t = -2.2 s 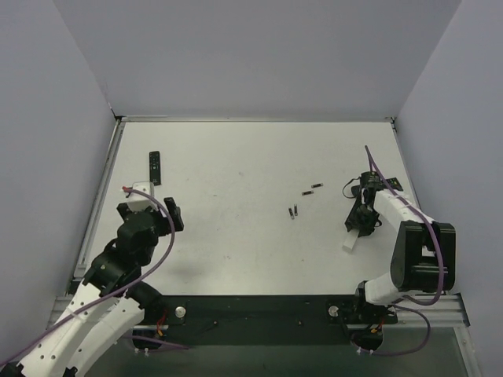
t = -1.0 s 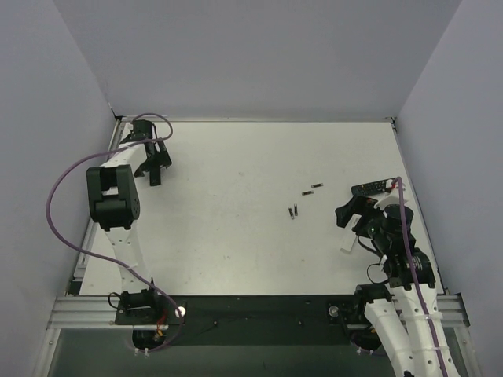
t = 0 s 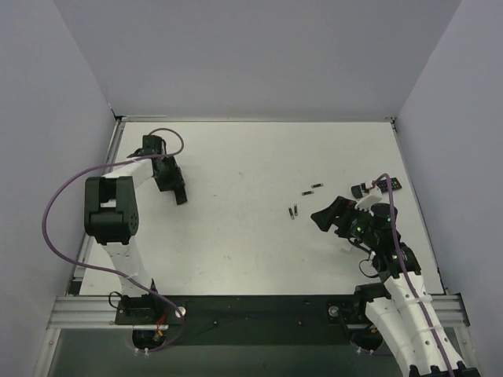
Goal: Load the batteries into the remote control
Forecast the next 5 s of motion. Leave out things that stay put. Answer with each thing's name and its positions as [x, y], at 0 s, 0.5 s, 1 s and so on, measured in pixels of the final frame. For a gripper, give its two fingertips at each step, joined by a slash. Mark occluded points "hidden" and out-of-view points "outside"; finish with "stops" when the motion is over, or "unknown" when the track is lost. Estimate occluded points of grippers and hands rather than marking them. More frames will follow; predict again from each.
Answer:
slim black remote control: [178, 186] [224, 207] [239, 203] [240, 203] [238, 208] [238, 215] [234, 217] [231, 222] [230, 222] [228, 220] [226, 218]
robot's left gripper: [175, 189]/[185, 184] [226, 218]/[232, 211] [239, 200]/[241, 195] [241, 203]/[243, 199] [222, 192]/[234, 190] [224, 200]/[237, 196] [233, 204]/[236, 203] [227, 210]/[229, 208] [227, 210]/[229, 208] [222, 206]/[224, 204] [220, 203]/[223, 201]
robot's right gripper: [313, 216]/[330, 220] [262, 227]/[275, 229] [239, 223]/[248, 225] [232, 220]/[234, 221] [234, 228]/[239, 224] [240, 234]/[247, 229] [237, 234]/[245, 228] [235, 235]/[247, 224] [233, 239]/[243, 230] [232, 237]/[239, 230] [232, 236]/[239, 230]

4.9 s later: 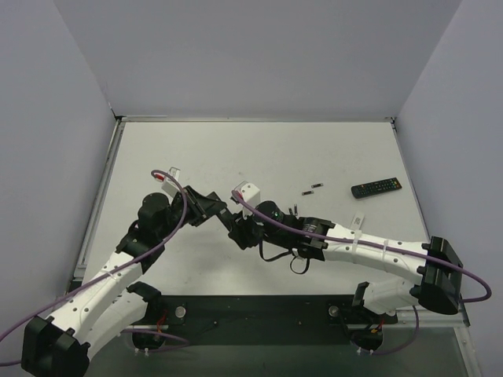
slim black remote control: [226, 218] [219, 213] [211, 212] [219, 226] [223, 232] [225, 234] [225, 236] [226, 237] [227, 237] [230, 234] [234, 233]
black battery cover: [235, 230] [236, 231] hidden [301, 254] stops
robot's left gripper: [221, 203]/[223, 202] [219, 202]/[221, 200] [204, 207]/[207, 205] [217, 217]/[219, 216] [220, 220]/[222, 219] [225, 221]/[226, 221] [226, 223]/[227, 223] [226, 224]/[228, 224] [227, 225]/[229, 225] [231, 220]/[232, 221] [235, 219]/[236, 220]
robot's right gripper: [231, 236]/[238, 229] [237, 239]/[243, 233] [279, 241]/[287, 238] [297, 258]/[305, 257] [291, 260]/[307, 257] [302, 219]/[310, 219] [297, 207]/[301, 208] [294, 206]/[297, 207] [297, 207]/[297, 207] [273, 198]/[273, 198] [240, 229]/[241, 229]

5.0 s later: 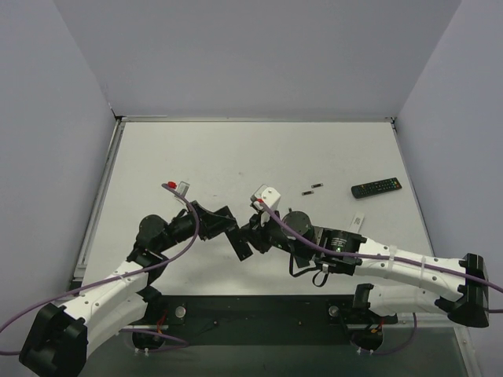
slim black remote control: [234, 233] [233, 228] [231, 226] [230, 223] [230, 222] [231, 224] [234, 230] [236, 232] stops
robot's left gripper: [235, 219]/[236, 220] [233, 213]/[234, 214] [232, 211]/[232, 212] [231, 209]/[231, 209] [230, 208]/[230, 208] [231, 210]/[231, 210] [234, 215]/[235, 215] [238, 218]/[239, 218] stops
robot's right gripper: [239, 229]/[239, 229] [234, 233]/[234, 233] [234, 234]/[234, 233] [236, 234]/[236, 234] [235, 238]/[237, 234] [238, 243]/[247, 230] [248, 245]/[255, 224] [248, 249]/[247, 238] [239, 249]/[237, 242] stops

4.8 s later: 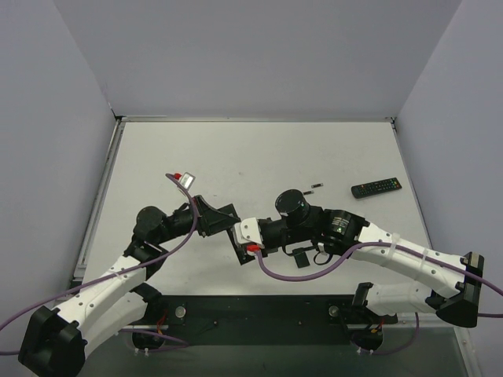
slim black remote control: [237, 234] [237, 233] [236, 230] [236, 230] [233, 228] [230, 222] [227, 216] [228, 221] [221, 235] [222, 240] [223, 244]
small black battery: hidden hidden [240, 243] [240, 243] [238, 243] hidden hidden [233, 258] hidden [129, 224] [121, 220]
robot's left gripper: [240, 219]/[240, 220] [240, 218]/[240, 218] [239, 214]/[239, 214] [238, 214]/[238, 214] [237, 214]/[237, 215] [234, 211]/[235, 212] [226, 200]/[226, 201] [227, 207]/[229, 207] [219, 224]/[222, 223] [220, 228]/[222, 227] [222, 232]/[225, 231]
robot's right gripper: [236, 247]/[235, 243] [236, 246]/[235, 244] [237, 244]/[237, 242] [236, 243]/[236, 242] [233, 244]/[232, 241] [230, 238]/[230, 238] [247, 259]/[247, 258] [249, 256]/[250, 251] [264, 240]/[275, 226] [289, 209]/[316, 206] [303, 192]/[322, 195]

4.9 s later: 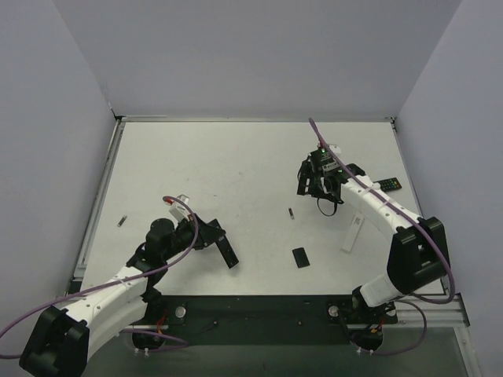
slim black remote control: [223, 243] [224, 244] [224, 244] [224, 244] [225, 244] [225, 244] [226, 242] [228, 238] [231, 236] [231, 233] [231, 230]
small black battery: [122, 221] [114, 218] [107, 215] stops
small black battery: hidden hidden [307, 194] hidden [299, 200] [299, 201] [299, 204] [299, 207] hidden hidden hidden
robot's left gripper: [222, 231]/[225, 231] [223, 232]/[226, 231] [224, 232]/[226, 231] [224, 232]/[227, 231] [224, 231]/[227, 231] [224, 231]/[227, 231] [225, 230]/[227, 229] [227, 228]/[229, 227] [229, 221]/[231, 220] [231, 220]/[231, 219] [230, 216]/[230, 215]
robot's right gripper: [303, 193]/[323, 196] [303, 188]/[315, 192] [309, 191]/[314, 194] [309, 194]/[311, 194] [300, 197]/[306, 197] [299, 198]/[305, 199] [299, 198]/[300, 199] [303, 204]/[304, 204] [264, 202]/[265, 202] [237, 225]/[237, 224] [234, 232]/[234, 232]

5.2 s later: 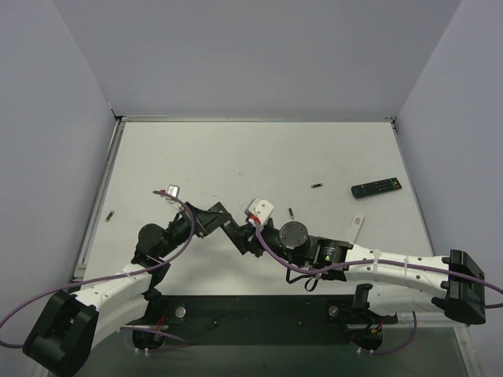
slim black remote control: [230, 229] [229, 228] [229, 227] [228, 225] [226, 223] [225, 222] [224, 221] [223, 220] [224, 218] [225, 221] [229, 227]
robot's left gripper: [230, 214]/[230, 214] [230, 214]/[230, 213] [229, 212]/[229, 212] [229, 211]/[229, 211] [226, 209]/[227, 208] [224, 207]/[225, 206] [223, 206]/[223, 205] [223, 207]/[223, 205] [222, 205]/[222, 203] [224, 207]/[223, 206] [230, 213]/[229, 212]
robot's right gripper: [233, 232]/[233, 231] [232, 234]/[233, 234] [233, 235]/[234, 234] [233, 234]/[233, 233] [230, 232]/[230, 232] [229, 229]/[229, 228] [227, 228]/[228, 228] [229, 227]/[230, 226] [229, 224]/[229, 224] [230, 226]/[231, 225] [230, 219]/[231, 218]

